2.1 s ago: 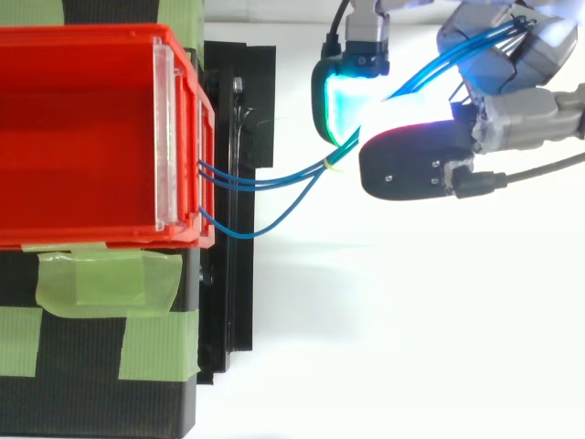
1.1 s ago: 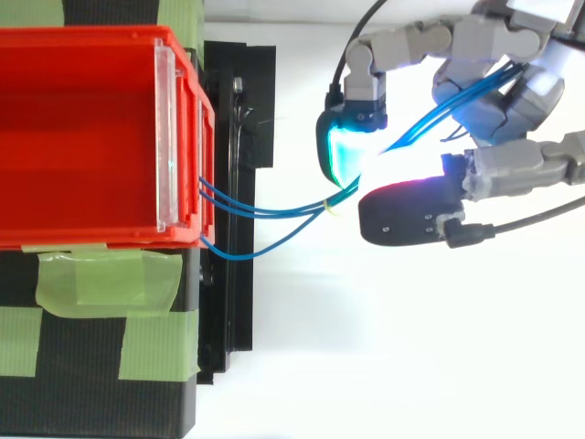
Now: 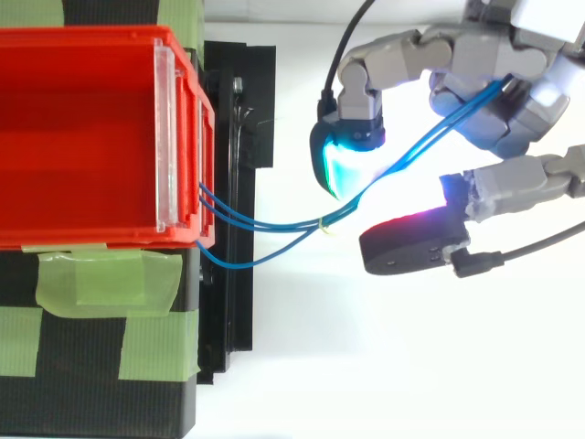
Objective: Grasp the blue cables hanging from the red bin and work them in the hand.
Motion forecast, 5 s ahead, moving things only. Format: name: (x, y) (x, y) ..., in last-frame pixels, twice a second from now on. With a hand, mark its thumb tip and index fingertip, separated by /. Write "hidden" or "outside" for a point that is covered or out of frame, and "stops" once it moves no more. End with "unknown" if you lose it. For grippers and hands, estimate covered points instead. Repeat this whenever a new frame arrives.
blue cable bundle: (336, 215) (336, 205) (336, 190) (336, 206) (339, 223) (342, 237) (341, 234) (340, 225) (340, 213) stops
robot hand: (363, 216)/(343, 195) (357, 201)/(324, 185) (357, 199)/(294, 170) (368, 242)/(301, 181) (380, 265)/(328, 200) (384, 273)/(339, 214) (369, 247)/(334, 211) (367, 238)/(311, 201) (363, 221)/(302, 192) (362, 216)/(295, 186) (363, 221)/(289, 185)

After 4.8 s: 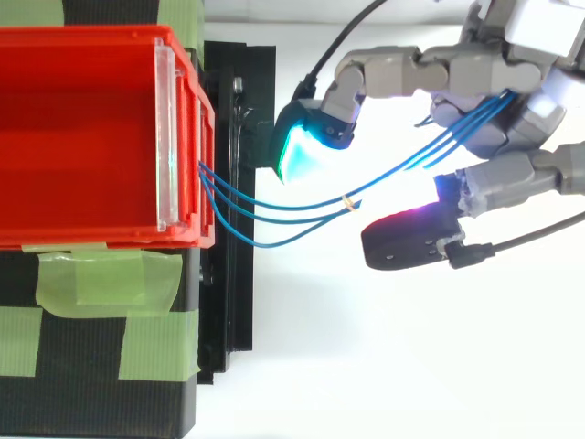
blue cable bundle: (341, 207) (341, 213) (343, 224) (346, 238) (349, 253) (349, 266) (349, 278) (349, 290) stops
robot hand: (363, 218)/(289, 182) (369, 239)/(293, 190) (381, 267)/(299, 205) (387, 279)/(303, 227) (392, 292)/(307, 249) (393, 295)/(311, 263) (392, 296)/(314, 275) (391, 297)/(317, 287) (396, 305)/(317, 290) (401, 314)/(316, 289) (407, 323)/(315, 289)

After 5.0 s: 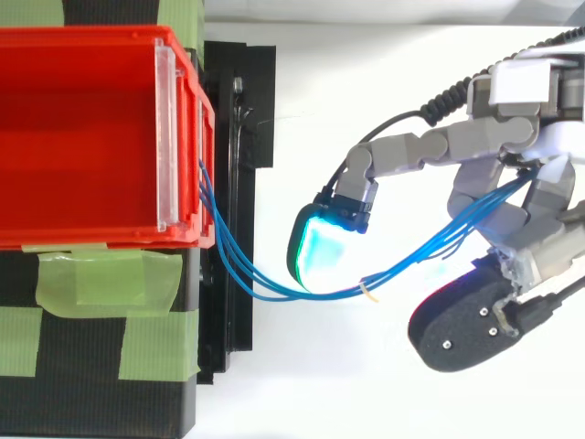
blue cable bundle: (349, 293) (349, 295) (348, 299) (349, 306) (349, 309) (349, 306) (349, 300) (347, 284) (348, 302) (348, 311) (349, 320)
robot hand: (407, 323)/(315, 289) (402, 321)/(315, 292) (401, 324)/(315, 295) (420, 345)/(321, 301) (399, 324)/(324, 303) (388, 305)/(325, 303) (390, 304)/(326, 298) (391, 306)/(295, 276) (417, 350)/(318, 296) (408, 343)/(326, 305) (403, 340)/(329, 313)

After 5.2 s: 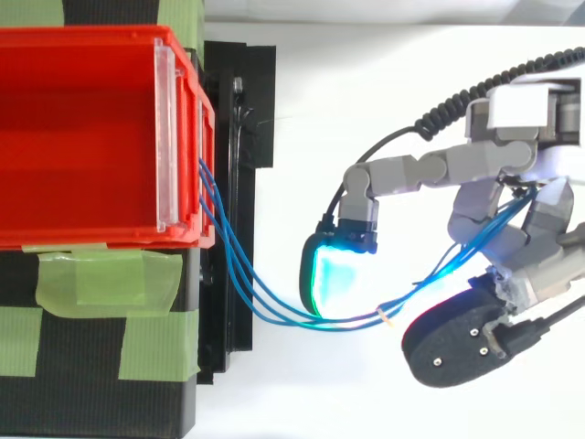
blue cable bundle: (349, 324) (350, 323) (349, 314) (349, 312) (349, 315) (349, 315) (348, 316) (347, 316) (347, 291) (347, 266) (347, 247)
robot hand: (401, 338)/(330, 316) (392, 319)/(331, 316) (388, 306)/(332, 317) (390, 313)/(333, 318) (390, 315)/(333, 322) (402, 332)/(340, 328) (413, 349)/(347, 335) (424, 366)/(354, 341) (435, 338)/(365, 320) (446, 310)/(377, 299) (448, 281)/(382, 274)

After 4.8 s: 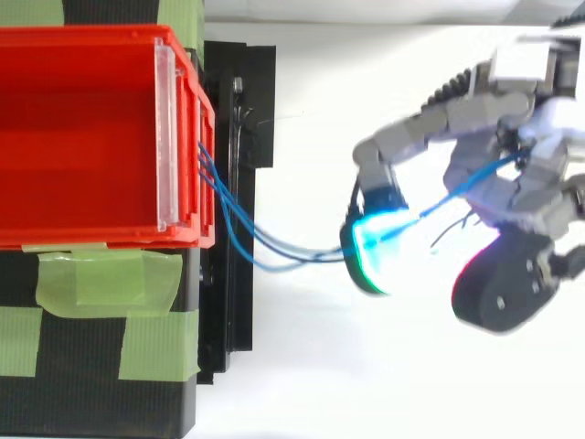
blue cable bundle: (347, 252) (347, 240) (347, 228) (347, 216) (348, 222) stops
robot hand: (452, 293)/(384, 286) (441, 264)/(379, 256) (429, 235)/(374, 226) (417, 206)/(369, 196) (404, 221)/(370, 204) (383, 211)/(374, 202) (378, 211)/(376, 204) stops

